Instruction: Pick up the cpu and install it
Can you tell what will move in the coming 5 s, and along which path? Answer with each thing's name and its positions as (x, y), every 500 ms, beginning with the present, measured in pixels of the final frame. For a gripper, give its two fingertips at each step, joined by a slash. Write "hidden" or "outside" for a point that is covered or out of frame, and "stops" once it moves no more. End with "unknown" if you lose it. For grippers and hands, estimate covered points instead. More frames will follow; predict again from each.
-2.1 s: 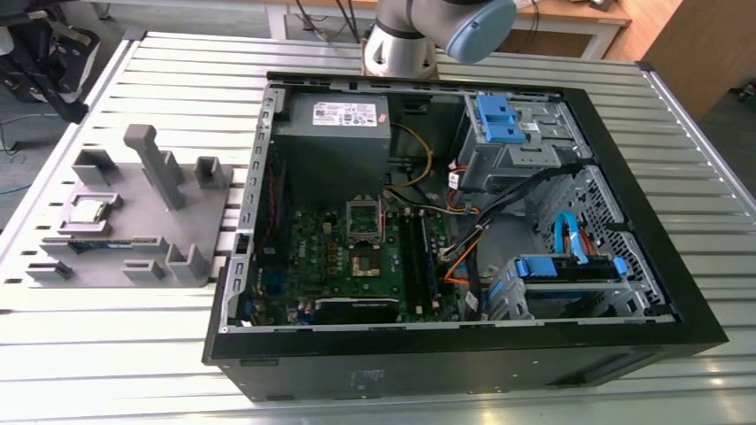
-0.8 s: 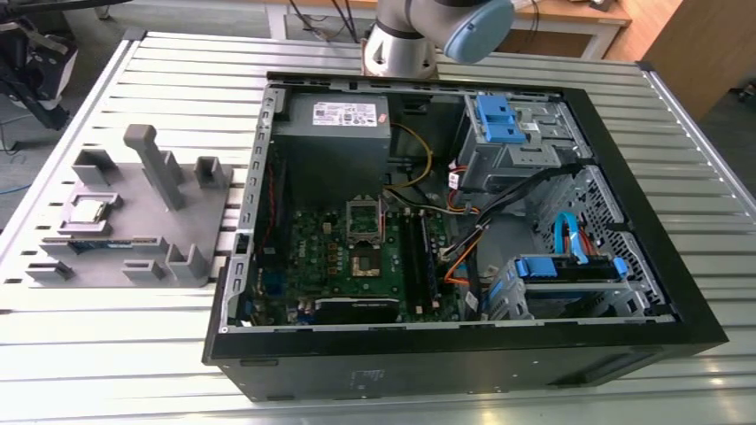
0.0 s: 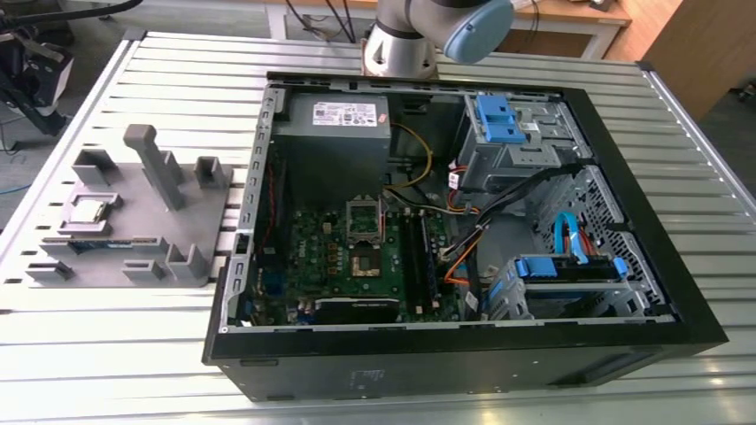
gripper: (60, 144)/(59, 144) (58, 147)/(58, 147) (57, 147)/(57, 147) (57, 148)/(57, 148) (57, 148)/(56, 148) (54, 148)/(53, 148) (49, 148)/(49, 148) (50, 149)/(49, 149) (51, 151)/(50, 151) (51, 154)/(51, 154) (52, 158)/(52, 158)

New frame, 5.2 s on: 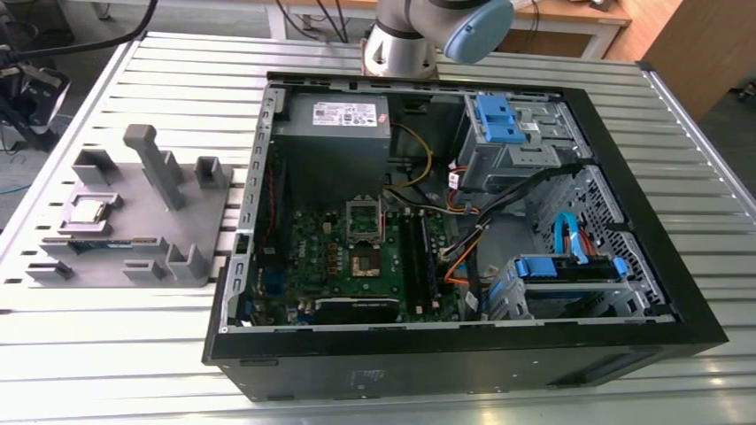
gripper: (53, 160)/(52, 159) (54, 164)/(54, 164) (56, 168)/(55, 168) (58, 173)/(57, 173) (60, 177)/(59, 177) (61, 180)/(60, 180) (61, 183)/(60, 183) (61, 185)/(61, 185) (64, 190)/(64, 190) (67, 194)/(66, 193) (69, 197)/(69, 197)

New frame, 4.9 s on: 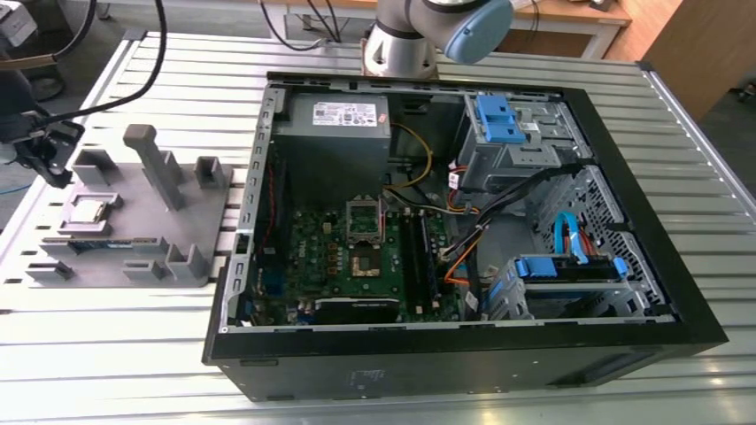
gripper: (69, 196)/(68, 196) (71, 199)/(71, 199) (74, 202)/(73, 202) (75, 204)/(75, 204) (75, 205)/(75, 205) (77, 208)/(77, 208) (78, 208)/(77, 208) stops

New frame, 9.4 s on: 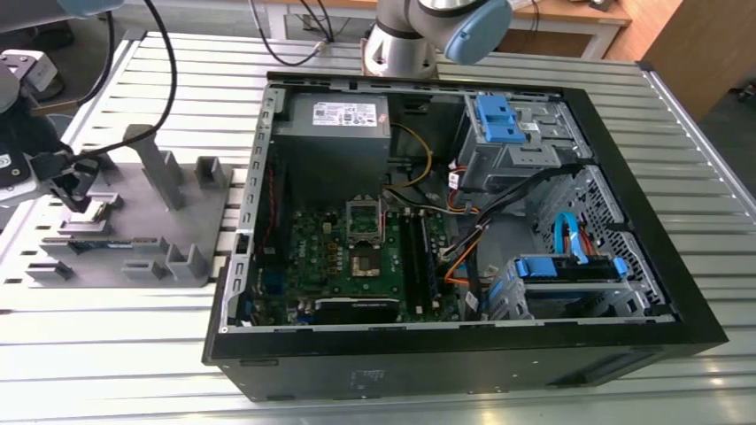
gripper: (89, 220)/(89, 220) (89, 220)/(89, 220) (90, 220)/(88, 220) (99, 220)/(79, 220) (105, 220)/(72, 219) (107, 219)/(69, 219) stops

